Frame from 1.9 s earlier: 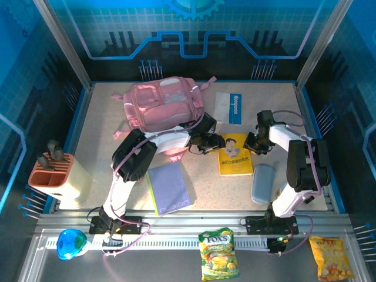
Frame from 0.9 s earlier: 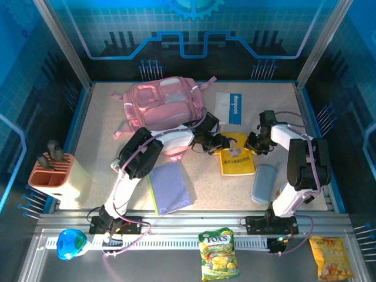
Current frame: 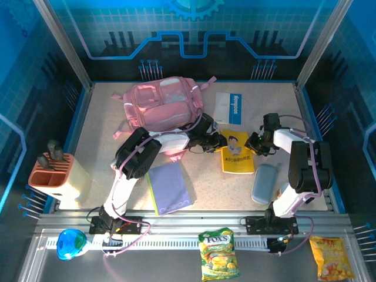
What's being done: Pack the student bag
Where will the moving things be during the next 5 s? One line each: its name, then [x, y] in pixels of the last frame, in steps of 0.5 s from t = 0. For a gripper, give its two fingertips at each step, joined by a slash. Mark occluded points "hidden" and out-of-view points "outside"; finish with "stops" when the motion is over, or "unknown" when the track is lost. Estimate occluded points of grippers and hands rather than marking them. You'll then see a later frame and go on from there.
yellow book: [236, 152] [231, 152] [232, 150] [220, 139] [197, 107] [194, 106] [197, 107] [205, 111] [212, 114] [220, 117] [224, 119]
robot's left gripper: [224, 148]/[227, 146] [227, 149]/[229, 147] [225, 144]/[226, 143] [213, 133]/[214, 132] [189, 105]/[190, 103] [185, 106]/[185, 104] [180, 111]/[183, 104] [160, 112]/[175, 107] [163, 119]/[178, 125] [164, 121]/[170, 127] [166, 120]/[166, 120]
robot's right gripper: [246, 147]/[250, 150] [241, 148]/[245, 151] [241, 146]/[246, 149] [237, 136]/[246, 145] [214, 118]/[218, 132] [202, 115]/[202, 126] [202, 118]/[203, 120] [210, 113]/[211, 114] [226, 115]/[227, 116] [230, 128]/[231, 129] [230, 129]/[231, 130]

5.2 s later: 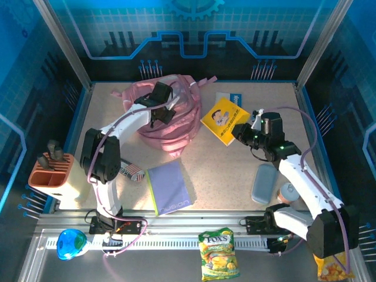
pink backpack: [164, 112] [166, 114] [168, 115] [169, 116] [170, 117] [167, 115] stops
yellow book: [225, 120] [205, 127] [195, 124] [185, 120] [175, 116] hidden hidden hidden hidden hidden hidden
purple notebook with green spine: [168, 188] [168, 188] [168, 188] [168, 188] [168, 188] [168, 188] [168, 188] [168, 188] [180, 184] [204, 175] [217, 169]
robot's left gripper: [166, 114]/[166, 114] [170, 101]/[171, 102] [173, 100]/[173, 100] [173, 100]/[173, 100] [169, 97]/[169, 97] [159, 104]/[169, 105] [140, 112]/[160, 110] [132, 114]/[153, 111] [136, 113]/[156, 109] [149, 113]/[168, 109] [177, 132]/[194, 128]
robot's right gripper: [232, 129]/[234, 130] [215, 134]/[216, 135] [196, 123]/[197, 124] [181, 117]/[182, 118] [184, 122]/[191, 131] [203, 130]/[219, 135] [191, 170]/[209, 163] [179, 176]/[195, 167] [189, 179]/[206, 169] [218, 164]/[236, 160] [219, 154]/[231, 155]

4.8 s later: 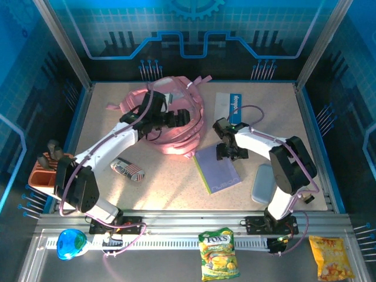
purple notebook with green spine: [217, 169] [218, 169] [223, 169] [226, 169] [226, 169] [226, 169] [227, 167] [223, 156] [211, 133] [200, 110] [193, 101]
robot's left gripper: [169, 120]/[187, 117] [185, 156]/[198, 150] [195, 162]/[207, 157] [204, 161]/[213, 158] [206, 163]/[215, 160] [208, 161]/[216, 159] [213, 159]/[218, 157] [216, 155]/[218, 154] [204, 130]/[204, 130] [180, 101]/[180, 101] [178, 96]/[178, 96]
robot's right gripper: [224, 157]/[241, 156] [215, 158]/[225, 158] [225, 162]/[236, 165] [229, 157]/[239, 161] [227, 161]/[238, 166] [227, 161]/[238, 166] [230, 161]/[238, 166] [229, 160]/[238, 166] [225, 142]/[236, 152] [212, 120]/[217, 134] [204, 110]/[205, 123]

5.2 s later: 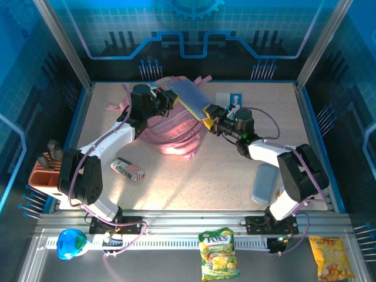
purple notebook with green spine: [192, 100] [200, 106] [226, 112] [228, 117] [230, 118] [224, 121] [211, 126] [192, 121] [176, 115] [176, 118] hidden
robot's left gripper: [178, 96]/[178, 96] [173, 108]/[178, 99] [164, 116]/[177, 115] [171, 122]/[182, 126] [175, 123]/[178, 125] [172, 110]/[172, 110] [171, 100]/[171, 100] [172, 100]/[172, 100] [170, 99]/[170, 99] [167, 100]/[167, 100] [165, 118]/[176, 119]
robot's right gripper: [203, 109]/[204, 118] [210, 112]/[211, 113] [235, 117]/[236, 117] [237, 121]/[237, 122] [238, 123]/[238, 123] [242, 126]/[242, 127] [225, 130]/[226, 130] [201, 125]/[202, 125] [184, 118]/[184, 119] [185, 122]/[192, 132] [217, 119]/[229, 131]

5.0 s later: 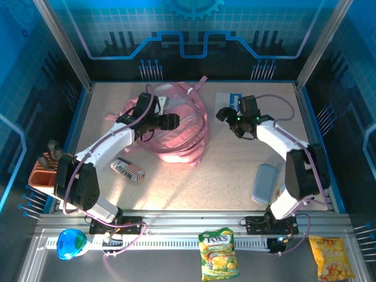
blue and white notebook: [228, 108] [228, 108] [228, 109] [232, 119] [236, 143] [233, 153] stops
robot's left gripper: [164, 120]/[177, 121] [158, 125]/[176, 124] [159, 125]/[177, 124] [162, 121]/[180, 119] [175, 118]/[192, 115] [201, 133]/[215, 129] [215, 146]/[225, 144] [214, 152]/[223, 150] [214, 153]/[222, 151] [216, 154]/[223, 152] [223, 152]/[227, 150]
robot's right gripper: [219, 117]/[231, 129] [213, 106]/[225, 115] [214, 110]/[226, 119] [218, 121]/[230, 130] [223, 147]/[235, 157] [230, 145]/[241, 154] [238, 142]/[246, 147] [236, 147]/[245, 153] stops

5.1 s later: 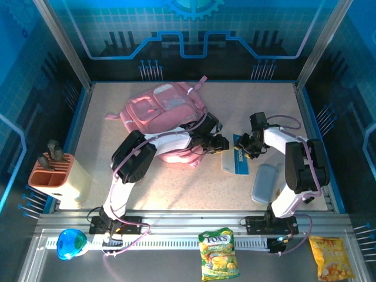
blue and white notebook: [234, 153] [234, 152] [214, 131] [194, 110] [186, 99] [185, 98] [187, 101] [204, 102] [218, 104] [225, 109] [231, 114]
robot's left gripper: [223, 151]/[228, 149] [225, 149]/[226, 149] [208, 123]/[208, 123] [181, 110]/[181, 110] [179, 103]/[179, 103] [178, 102]/[178, 101] [177, 106]/[177, 106] [167, 123]/[180, 115] [171, 127]/[185, 132] [175, 131]/[181, 135] [178, 127]/[179, 128]
robot's right gripper: [237, 149]/[245, 155] [237, 148]/[244, 154] [231, 133]/[239, 142] [213, 120]/[219, 134] [198, 113]/[201, 128] [195, 111]/[195, 118] [199, 110]/[199, 112] [215, 108]/[215, 108] [231, 114]/[231, 114] [233, 118]/[233, 118] [239, 121]/[240, 122]

